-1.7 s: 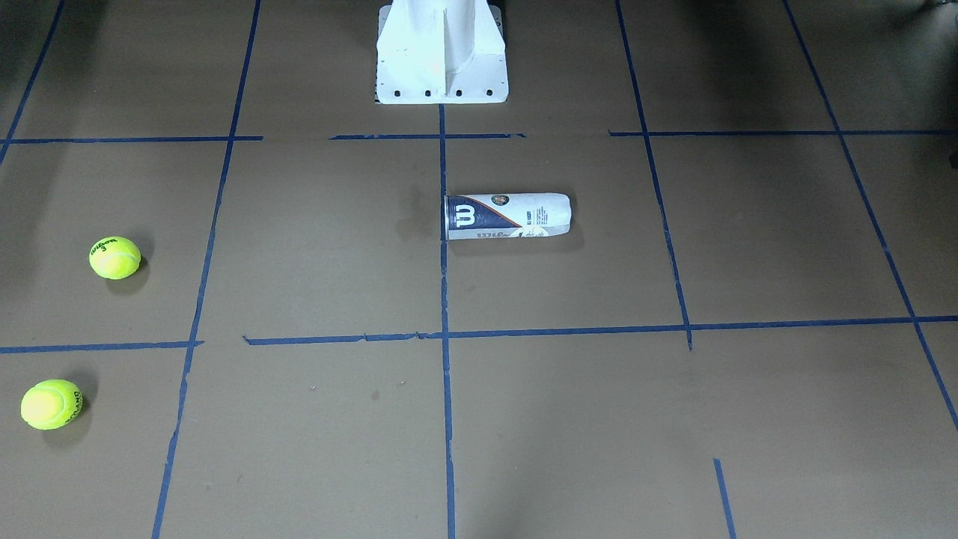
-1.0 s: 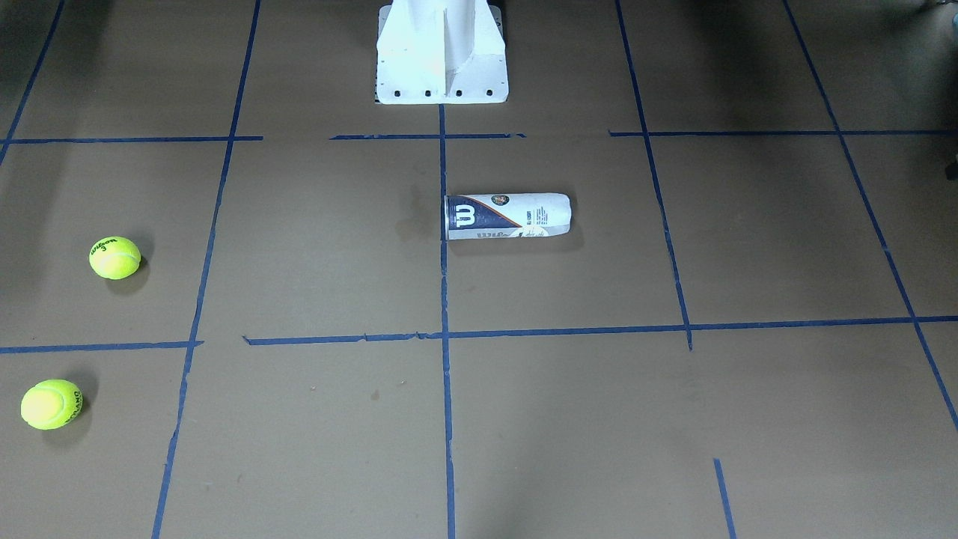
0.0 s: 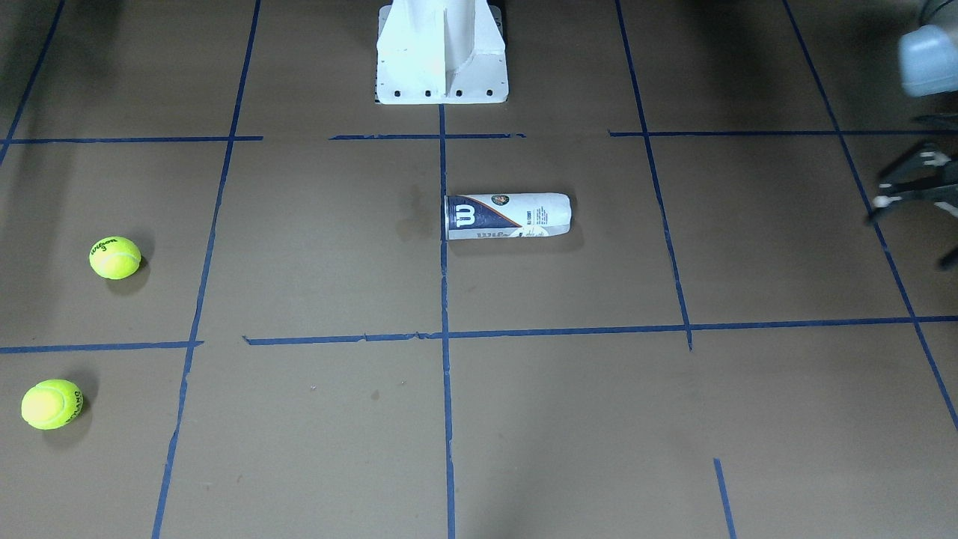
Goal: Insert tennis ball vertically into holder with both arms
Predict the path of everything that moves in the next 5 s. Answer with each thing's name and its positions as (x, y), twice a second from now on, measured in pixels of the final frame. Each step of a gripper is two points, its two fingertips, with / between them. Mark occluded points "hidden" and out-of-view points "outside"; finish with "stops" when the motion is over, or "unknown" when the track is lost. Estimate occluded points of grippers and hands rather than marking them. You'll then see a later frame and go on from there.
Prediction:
robot's left gripper: (949, 267)/(879, 227) (733, 276)/(686, 223) (587, 250)/(555, 200) (517, 223)/(492, 177) (488, 205)/(472, 165) (478, 215)/(468, 177) (466, 223)/(460, 186) (466, 226)/(460, 189) (466, 236)/(460, 200) (468, 243)/(462, 207) (468, 244)/(463, 209)

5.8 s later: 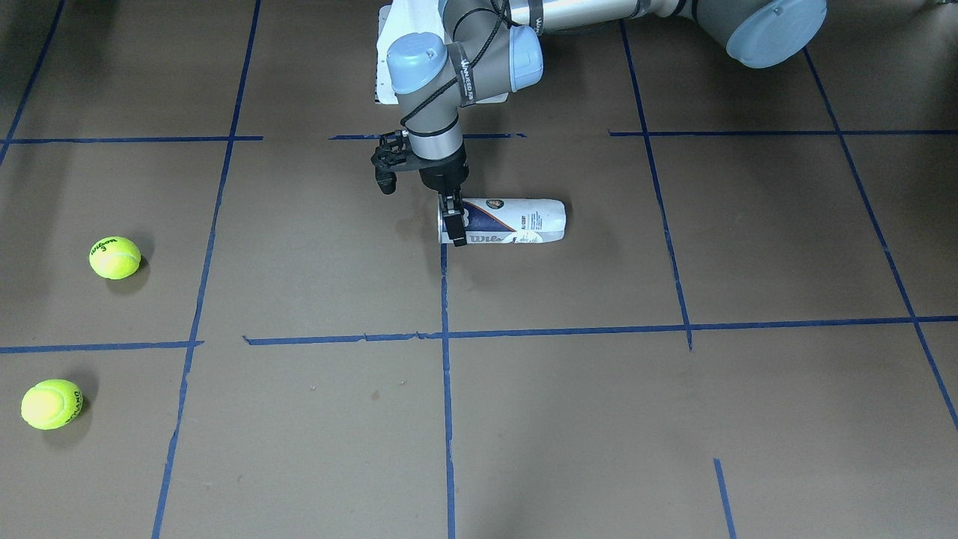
tennis ball can: (501, 222) (466, 205) (430, 189) (413, 172) (409, 156) (421, 176) (435, 199) (449, 223) stops
robot's left gripper: (461, 247)/(457, 218) (423, 229)/(418, 200) (371, 196)/(356, 164) (369, 172)/(343, 133) (402, 160)/(370, 115) (442, 216)/(411, 173) (450, 236)/(420, 196) stops
robot's right gripper: outside outside outside outside outside outside outside outside outside (11, 229)/outside (81, 264)/(13, 282)

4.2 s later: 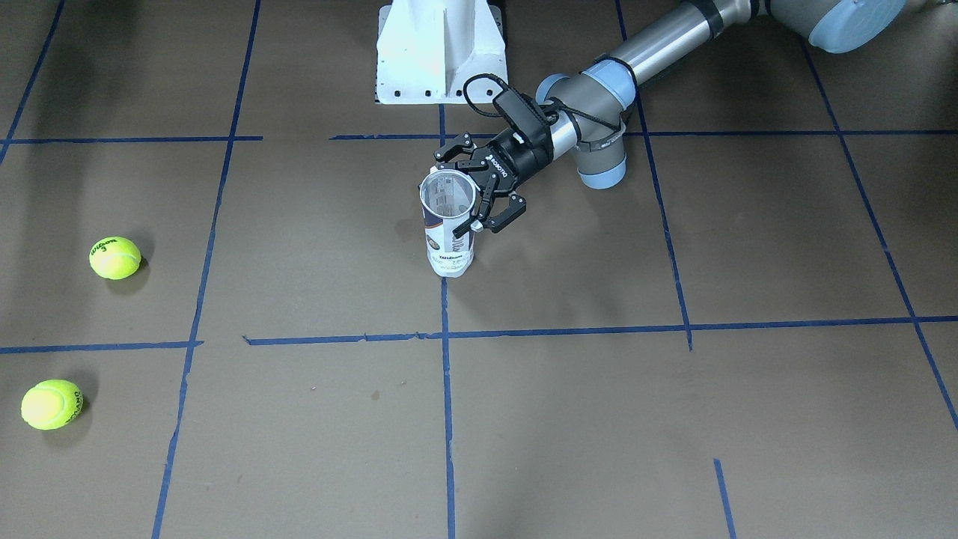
yellow tennis ball: (115, 258) (115, 258) (115, 258) (115, 258) (115, 258) (115, 258) (147, 240) (182, 221) (266, 206) (358, 191) (436, 178)
robot's right gripper: outside (52, 251)/outside (101, 264)/(38, 281) (125, 254)/(65, 272) (136, 256)/(78, 272) (141, 258)/(98, 272) (158, 250)/(118, 265) (213, 221)/(170, 236) (314, 177)/(266, 187) (437, 184)/(386, 189) (468, 183)/(419, 185)

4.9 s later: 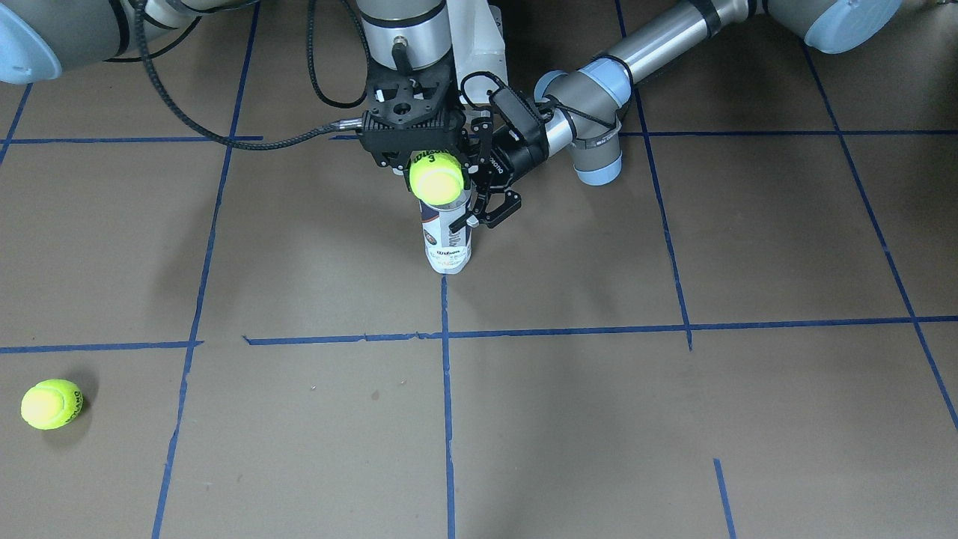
robot's right gripper: (467, 184)/(418, 186) (474, 179)/(427, 180) (470, 180)/(421, 180) (479, 172)/(413, 172) (449, 163)/(378, 168) (311, 214)/(230, 226) (129, 297)/(38, 319) (54, 387)/outside (54, 388)/outside (76, 382)/(7, 411) (81, 382)/(13, 410)

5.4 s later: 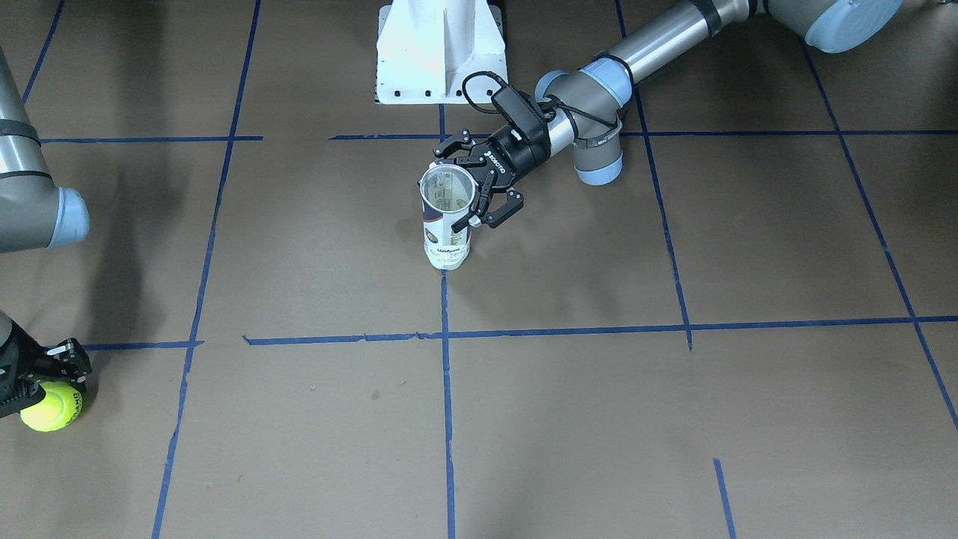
yellow tennis ball: (51, 404) (110, 369) (170, 334) (239, 287) (332, 211) (371, 187) (404, 167) (432, 157) (437, 183) (442, 209) (444, 223)
robot's right gripper: (79, 390)/(22, 413) (86, 399)/(39, 419) (147, 374)/(101, 393) (271, 267)/(225, 282) (384, 186)/(340, 198) (440, 153)/(397, 164) (455, 146)/(412, 158) (462, 143)/(414, 156) (469, 135)/(405, 153) (464, 132)/(397, 151) (418, 154)/(348, 173)

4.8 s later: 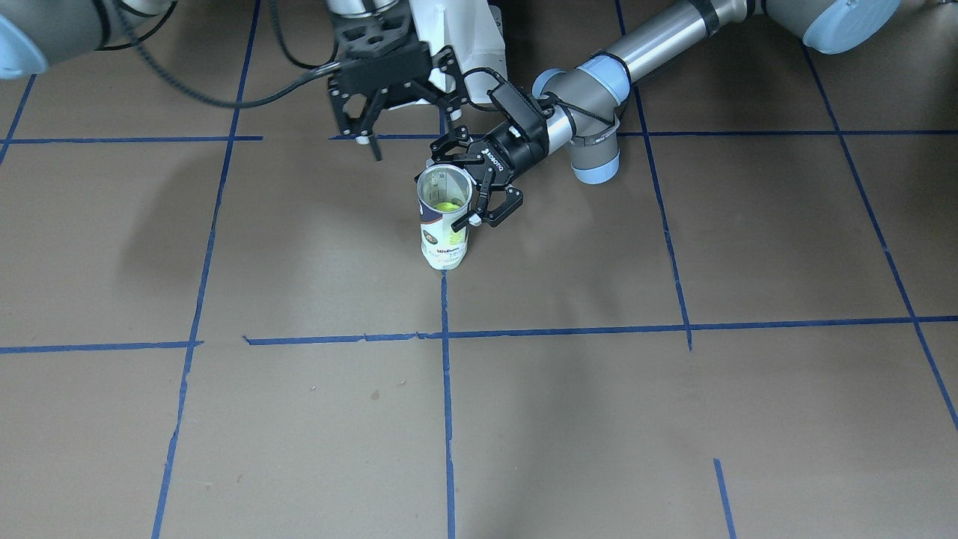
robot's left gripper: (450, 231)/(417, 189) (458, 230)/(420, 185) (455, 215)/(416, 168) (450, 194)/(409, 144) (437, 172)/(388, 124) (461, 170)/(405, 130) (529, 218)/(469, 179) (606, 261)/(543, 227) (653, 282)/(594, 249) (737, 302)/(672, 265) (913, 309)/(823, 269)
robot's right gripper: (445, 141)/(376, 159) (390, 167)/(319, 186) (353, 181)/(279, 202) (292, 199)/(213, 219) (159, 222)/(72, 249) (15, 218)/outside outside outside outside outside outside

